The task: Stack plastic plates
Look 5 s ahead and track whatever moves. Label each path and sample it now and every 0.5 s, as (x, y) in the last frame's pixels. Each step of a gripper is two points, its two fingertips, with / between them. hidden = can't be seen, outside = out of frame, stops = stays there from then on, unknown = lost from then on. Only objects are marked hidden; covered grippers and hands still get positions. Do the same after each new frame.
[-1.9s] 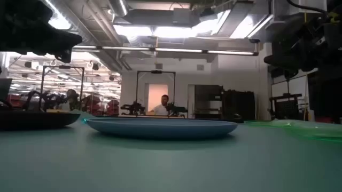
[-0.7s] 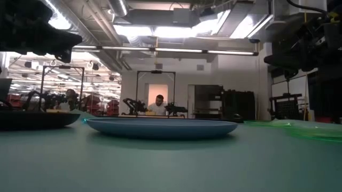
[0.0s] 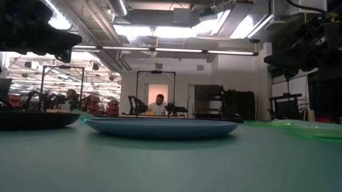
robot's left gripper: (81, 40)/(81, 40) (82, 18)/(82, 17) (89, 11)/(89, 10) (125, 11)/(125, 10) outside outside (306, 1)/outside (314, 43)/outside (328, 99)/outside (328, 112)/outside (329, 113)/outside
robot's right gripper: (268, 59)/(268, 59) (267, 51)/(267, 51) (267, 46)/(267, 46) (267, 42)/(267, 42) (267, 45)/(267, 45) (278, 28)/(278, 28) (284, 19)/(284, 19) (285, 23)/(285, 23) stops

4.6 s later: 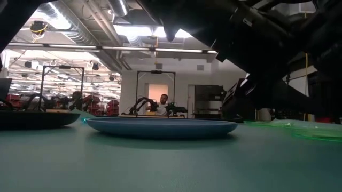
teal green plate: hidden hidden hidden hidden hidden (339, 123) hidden (329, 96) (307, 75) (276, 48) (225, 26)
robot's left gripper: (329, 112)/outside (329, 113)/outside outside (317, 56)/outside (333, 122)/outside outside outside (337, 94)/(339, 93) (271, 55)/(272, 54) (222, 27)/(223, 27) outside

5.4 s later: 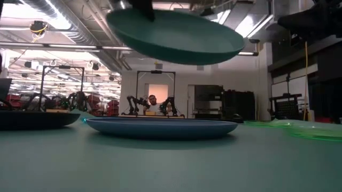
teal green plate: (175, 36) (169, 71) (162, 105) (164, 112) (165, 115) stops
black plate: (31, 120) (31, 120) (31, 120) (31, 120) (31, 120) (31, 120) (31, 120) (31, 120) (31, 120) (36, 118) (50, 105)
robot's left gripper: (153, 22)/(153, 22) (145, 79)/(145, 79) (139, 96)/(139, 96) (136, 98)/(139, 96) (135, 60)/(137, 55) (101, 47)/(102, 39) (50, 71)/(49, 68) (18, 107)/(13, 109) (18, 116)/(13, 121) (24, 124)/(23, 124) (36, 105)/(36, 105)

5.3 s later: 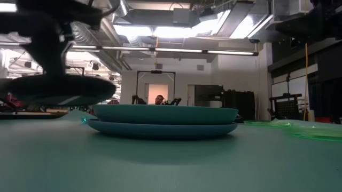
black plate: (62, 90) (122, 68) (157, 92) (159, 103) hidden hidden hidden hidden hidden hidden hidden
cream plate: hidden hidden hidden hidden hidden hidden hidden hidden hidden (5, 78) (48, 46)
robot's left gripper: (62, 87)/(62, 87) (122, 59)/(122, 59) (152, 93)/(152, 93) (153, 98)/(152, 99) (141, 60)/(140, 54) outside outside outside outside outside (8, 30)/(7, 29)
robot's right gripper: (281, 24)/(281, 24) (281, 23)/(281, 23) (280, 26)/(280, 26) (280, 27)/(280, 27) (282, 27)/(282, 27) (286, 26)/(286, 26) (285, 28)/(285, 28) stops

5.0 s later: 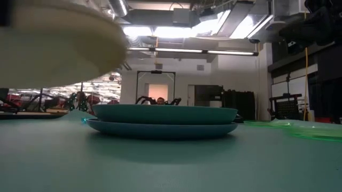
cream plate: (48, 46) (140, 65) (161, 87) (165, 105) hidden hidden hidden hidden hidden hidden hidden
robot's left gripper: (8, 30)/(7, 29) (133, 62)/(133, 62) (141, 104)/(140, 104) (144, 114)/(142, 115) (153, 75)/(150, 76) (141, 45)/(140, 45) (99, 88)/(97, 90) (92, 113)/(89, 116) (94, 117)/(92, 119) (94, 117)/(92, 120) (92, 122)/(90, 125)
robot's right gripper: (285, 30)/(285, 30) (284, 31)/(284, 31) (282, 33)/(282, 33) (280, 19)/(280, 19) (281, 19)/(281, 19) (281, 22)/(281, 22) (280, 24)/(280, 24) (277, 27)/(277, 27) stops

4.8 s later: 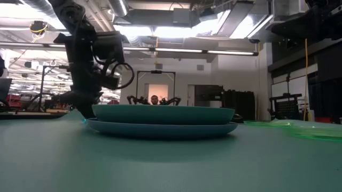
translucent blue plate: (105, 121) (105, 121) (113, 111) (149, 75) (166, 45) (154, 77) (152, 95) hidden hidden hidden hidden
robot's left gripper: (94, 120)/(91, 123) (93, 123)/(93, 124) (110, 110)/(110, 110) (144, 71)/(144, 71) (152, 35)/(152, 35) (137, 71)/(137, 71) (133, 96)/(133, 96) (137, 96)/(135, 98) (157, 66)/(156, 66) (175, 78)/(178, 78) (166, 95)/(174, 95)
robot's right gripper: (277, 27)/(277, 27) (277, 27)/(277, 27) (277, 27)/(277, 27) (277, 27)/(277, 27) (277, 27)/(277, 27) (277, 29)/(277, 29) (277, 30)/(277, 30) (278, 32)/(278, 32) (277, 32)/(277, 32) (275, 28)/(275, 28) (273, 37)/(273, 37)

